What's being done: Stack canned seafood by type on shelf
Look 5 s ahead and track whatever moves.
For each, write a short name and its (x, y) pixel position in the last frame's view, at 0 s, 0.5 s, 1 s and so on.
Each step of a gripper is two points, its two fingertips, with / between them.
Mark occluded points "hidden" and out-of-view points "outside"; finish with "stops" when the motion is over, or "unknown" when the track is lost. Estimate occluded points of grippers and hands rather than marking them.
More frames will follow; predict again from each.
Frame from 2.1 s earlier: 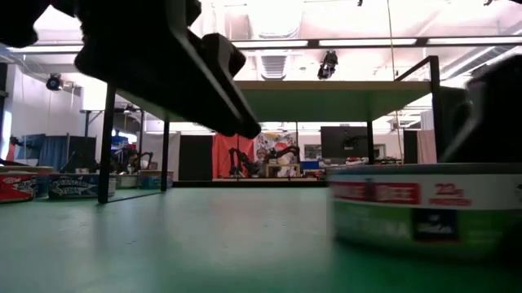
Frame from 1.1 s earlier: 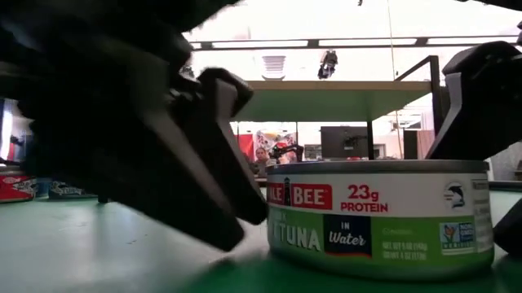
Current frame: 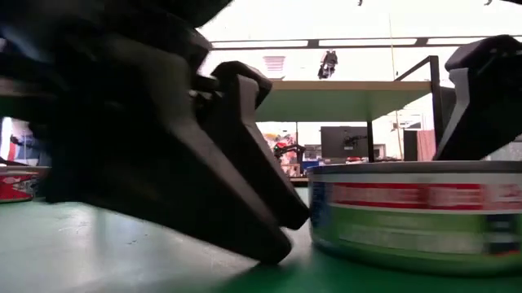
green and white Bumble Bee tuna can: (423, 217) (427, 219) (431, 221) (434, 223) (437, 224) (440, 225) (433, 197) (390, 54) (360, 16) (350, 42) (352, 63)
left gripper: (282, 254)/(304, 220) (287, 241)/(307, 208) (297, 237)/(312, 207) (312, 244)/(320, 220) (316, 246)/(324, 221) (320, 247)/(327, 223) (324, 248)/(330, 224) outside outside (285, 10)/(285, 17) (294, 14)/(293, 22)
right gripper: (520, 244)/(414, 203) (520, 252)/(451, 203) (517, 260)/(455, 208) (507, 269)/(420, 216) (512, 269)/(420, 216) (518, 269)/(420, 216) (504, 236)/(412, 188) (414, 74)/(372, 47) (363, 21)/(355, 24) (352, 39)/(357, 53) (356, 60)/(363, 70)

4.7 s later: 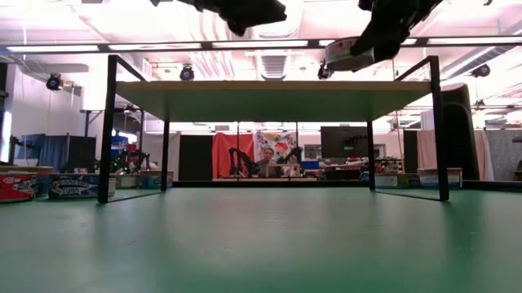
green and white Bumble Bee tuna can: (349, 55) (353, 68) (352, 77) (350, 77) (347, 77) stops
left gripper: (285, 10)/(285, 17) (301, 16)/(299, 25) (337, 34)/(333, 42) (342, 37)/(338, 45) (351, 53)/(346, 60) (351, 67)/(344, 74) (352, 72)/(344, 79) (352, 75)/(344, 82) (349, 77)/(342, 84) stops
right gripper: (353, 50)/(359, 62) (357, 66)/(365, 76) (352, 79)/(361, 85) (349, 79)/(358, 85) (347, 79)/(356, 85) (343, 80)/(353, 86) (341, 82)/(351, 88) (342, 82)/(352, 88) (346, 81)/(354, 88) (350, 82)/(357, 88) (359, 83)/(365, 89)

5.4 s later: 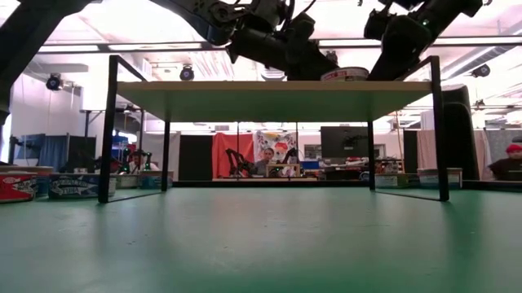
left gripper: (344, 78)/(337, 85) (332, 19)/(330, 26) (273, 0)/(269, 0) outside outside outside (202, 0)/(189, 0) (219, 0)/(216, 13) (236, 0)/(245, 21) (244, 4)/(256, 32) (244, 12)/(258, 51)
right gripper: (364, 83)/(371, 88) (370, 46)/(369, 65) (380, 10)/(371, 35) outside outside outside outside outside outside outside outside

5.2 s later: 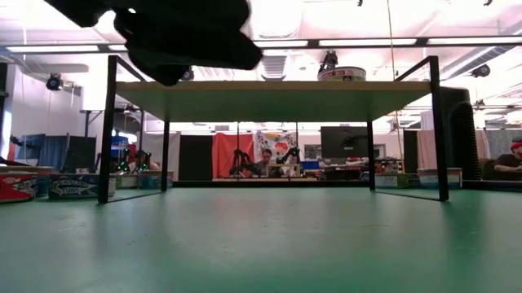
red Trader Joe's albacore tuna can: hidden hidden hidden hidden (501, 221) (455, 217) (410, 214) (374, 211) (374, 211) (374, 211) (365, 212)
left gripper: (245, 15)/(259, 59) (256, 97)/(243, 68) (236, 111)/(221, 90) (224, 115)/(209, 99) (209, 117)/(197, 104) (180, 113)/(176, 104) (150, 109)/(156, 104) (130, 120)/(144, 115) (145, 192)/(169, 172) (161, 265)/(193, 229) (189, 262)/(209, 228)
right gripper: outside outside outside outside (509, 247)/(460, 193) (447, 199)/(414, 159) (384, 152)/(369, 126) (344, 121)/(340, 105) (394, 156)/(373, 135) (445, 191)/(407, 164) (432, 183)/(399, 158)

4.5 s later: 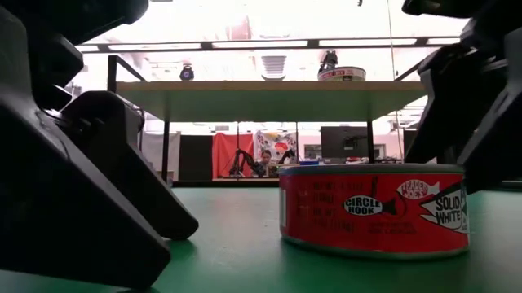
red Trader Joe's albacore tuna can: (374, 211) (365, 212) (364, 212) (358, 215) (353, 218) (347, 221) (382, 229) (394, 206) (406, 183) (404, 153) (344, 89)
left gripper: (161, 265)/(193, 229) (189, 262)/(209, 228) (230, 257)/(229, 214) (272, 262)/(244, 219) (315, 268)/(259, 223) (357, 273)/(273, 228) (400, 273)/(306, 228) (424, 242)/(322, 208) (448, 212)/(338, 187) (453, 173)/(344, 158) (382, 101)/(307, 94)
right gripper: (445, 191)/(407, 164) (432, 183)/(399, 158) (432, 186)/(397, 158) (439, 208)/(383, 169) (446, 230)/(369, 180) (453, 252)/(355, 191) (507, 269)/(365, 191) (511, 266)/(367, 191) (515, 263)/(369, 191) (518, 260)/(371, 191) outside

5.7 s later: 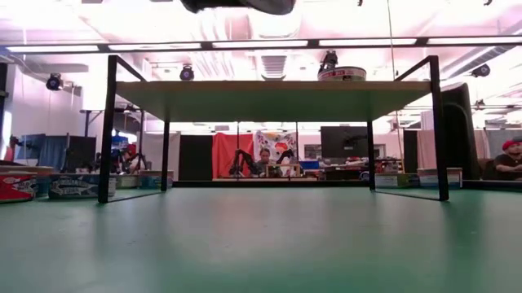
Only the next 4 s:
red Trader Joe's albacore tuna can: (261, 0) (260, 26) (260, 53) (260, 75) (266, 81) (272, 85) hidden hidden hidden
left gripper: (281, 0)/(257, 4) (273, 27)/(250, 33) (265, 53)/(244, 61) (254, 77)/(235, 85) (236, 81)/(224, 87) (215, 50)/(226, 72) (196, 6)/(210, 29) (189, 0)/(201, 14) outside
right gripper: outside outside outside (254, 63)/(255, 71) (266, 66)/(267, 83) (274, 29)/(275, 82) (275, 37)/(288, 84) (285, 21)/(296, 78) outside

